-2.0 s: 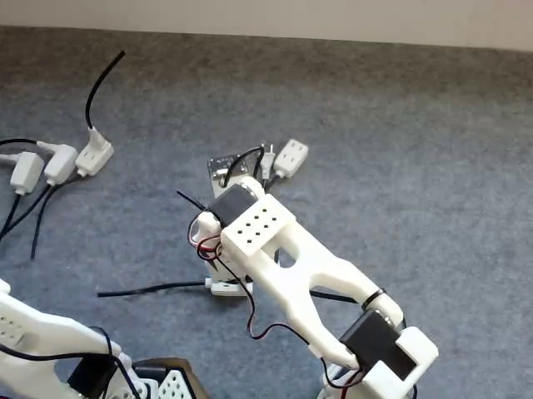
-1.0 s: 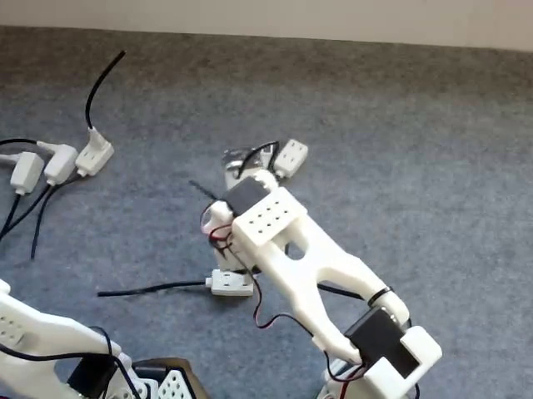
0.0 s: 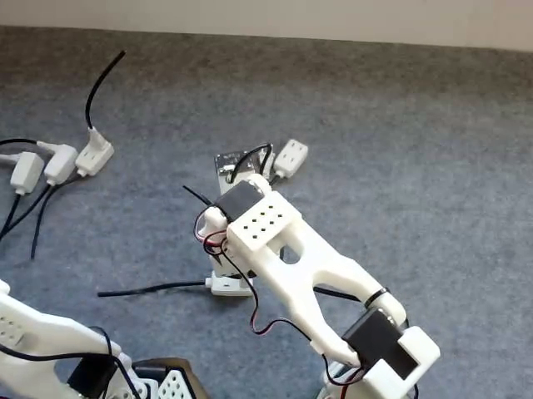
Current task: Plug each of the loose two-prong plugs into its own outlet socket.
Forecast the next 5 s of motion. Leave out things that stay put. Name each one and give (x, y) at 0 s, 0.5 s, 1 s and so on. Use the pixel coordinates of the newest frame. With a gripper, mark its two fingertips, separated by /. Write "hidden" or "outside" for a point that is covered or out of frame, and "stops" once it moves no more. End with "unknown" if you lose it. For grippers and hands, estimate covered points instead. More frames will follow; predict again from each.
white socket with black cord: (231, 283) (232, 284) (234, 285) (235, 284) (236, 283) (236, 283) (236, 283) (231, 290) (228, 294) hidden hidden
left gripper: outside outside outside (42, 175)/(90, 190) (81, 197)/(120, 219) (146, 233)/(169, 269) (212, 270)/(219, 318) (221, 275)/(227, 312) (190, 257)/(199, 284) (97, 205)/(118, 224) (27, 173)/(55, 187)
right gripper: (241, 273)/(257, 272) (242, 277)/(258, 275) (240, 280)/(260, 275) (243, 246)/(269, 235) (272, 237)/(297, 226) (312, 260)/(334, 253) (352, 283)/(371, 281) stops

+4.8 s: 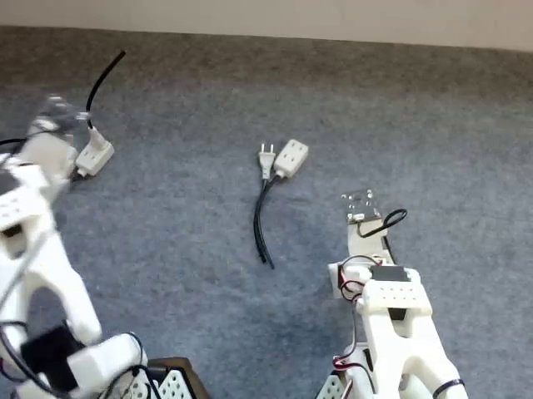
white socket with black cord: (291, 159) (291, 159) (291, 159) (291, 159) (291, 159) (291, 159) hidden hidden hidden hidden (220, 289)
white socket with plug inserted: hidden (62, 162) (70, 160) (75, 160) hidden (75, 160) stops
left gripper: (33, 179)/(61, 192) (22, 167)/(51, 182) (27, 162)/(61, 183) (18, 133)/(64, 145) (81, 109)/(110, 117) (216, 118)/(242, 134) (267, 147)/(292, 167) (275, 158)/(296, 180) (271, 148)/(292, 171) (248, 183)/(260, 212) (213, 257)/(215, 289)
right gripper: (351, 283)/(370, 282) (350, 284)/(369, 282) (348, 284)/(366, 282) (348, 284)/(366, 282) (348, 284)/(366, 282) (361, 282)/(380, 281) (369, 276)/(388, 277) (368, 274)/(387, 274) (365, 276)/(384, 276) (360, 277)/(379, 275) (359, 277)/(378, 275)

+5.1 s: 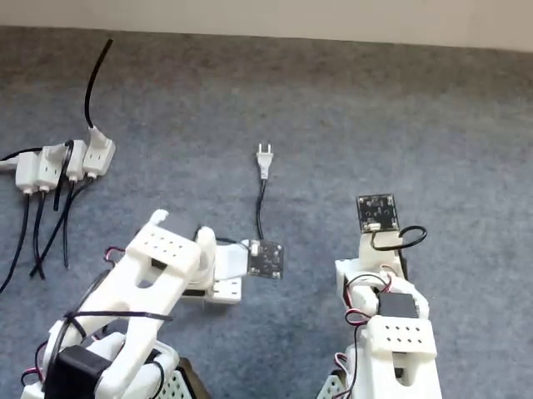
white socket with black cord: (220, 289) (216, 285) (212, 280) (208, 276) stops
white two-prong plug with black cord: (264, 161) (264, 161) (264, 161) (264, 161) (264, 161) hidden hidden hidden hidden (258, 216) (271, 242)
left gripper: (206, 273)/(206, 305) (188, 251)/(195, 280) (170, 229)/(183, 255) (152, 208)/(172, 230) (92, 208)/(116, 209) (92, 220)/(114, 217) (93, 220)/(115, 217) stops
right gripper: (359, 277)/(378, 275) (356, 278)/(376, 276) (354, 280)/(373, 277) (351, 282)/(371, 278) (321, 241)/(344, 235) (257, 175)/(282, 168) (253, 171)/(276, 164) (253, 168)/(270, 164) (249, 183)/(265, 178) (253, 217)/(266, 209) (268, 260)/(281, 252)

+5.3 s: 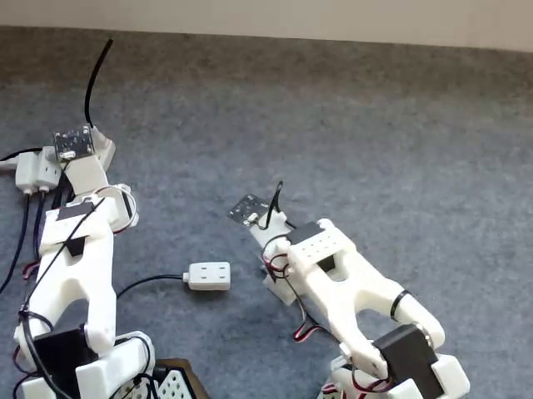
white two-prong plug with black cord: hidden hidden (274, 268) hidden hidden hidden hidden (242, 213) hidden hidden hidden
left gripper: (97, 222)/(120, 219) (104, 221)/(126, 220) (105, 221)/(127, 220) (105, 221)/(127, 220) (105, 222)/(127, 221) (105, 222)/(128, 222) (131, 202)/(161, 208) (157, 191)/(193, 203) (175, 204)/(212, 219) (193, 218)/(231, 235) (164, 216)/(196, 227)
right gripper: (269, 280)/(282, 271) (265, 275)/(282, 264) (257, 259)/(279, 244) (263, 271)/(283, 257) (266, 272)/(282, 260) (268, 270)/(282, 260) (251, 240)/(265, 231) (238, 223)/(251, 213) (237, 233)/(250, 223) (235, 243)/(249, 232) (231, 246)/(243, 235)

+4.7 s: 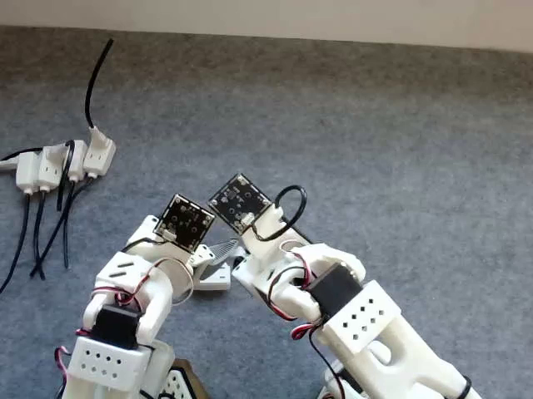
left gripper: (201, 223)/(238, 240) (132, 210)/(160, 215) (64, 197)/(81, 190) (0, 185)/(8, 166) (0, 187)/(7, 169) (0, 189)/(5, 172) (0, 191)/(4, 175) (0, 191)/(4, 175) (0, 186)/(12, 170) (43, 171)/(72, 172) (113, 181)/(139, 204)
right gripper: (234, 245)/(247, 234) (229, 247)/(239, 235) (224, 249)/(231, 236) (220, 251)/(224, 237) (220, 257)/(222, 243) (220, 263)/(221, 249) (216, 274)/(215, 260) (219, 277)/(219, 261) (215, 260)/(218, 238) (285, 184)/(303, 168) (375, 164)/(402, 164)

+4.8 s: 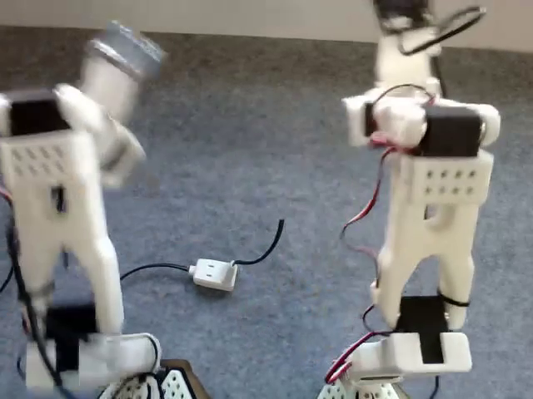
white socket with black cord: (214, 274) (214, 274) (214, 274) (214, 274) hidden hidden (153, 157) stops
white two-prong plug with black cord: (230, 271) hidden hidden hidden hidden hidden hidden hidden hidden (157, 134) (157, 134)
left gripper: (92, 165)/(122, 183) (138, 200)/(159, 228) (185, 236)/(195, 274) (212, 259)/(214, 303) (197, 249)/(204, 281) (147, 182)/(168, 203) (139, 154)/(162, 172) (128, 129)/(163, 139) (113, 103)/(163, 103) (103, 105)/(151, 101) (109, 160)/(132, 161)
right gripper: (380, 137)/(408, 137) (370, 195)/(395, 194) (359, 252)/(381, 250) (353, 286)/(370, 283) (363, 273)/(374, 271) (366, 268)/(376, 267) (366, 259)/(376, 257) stops

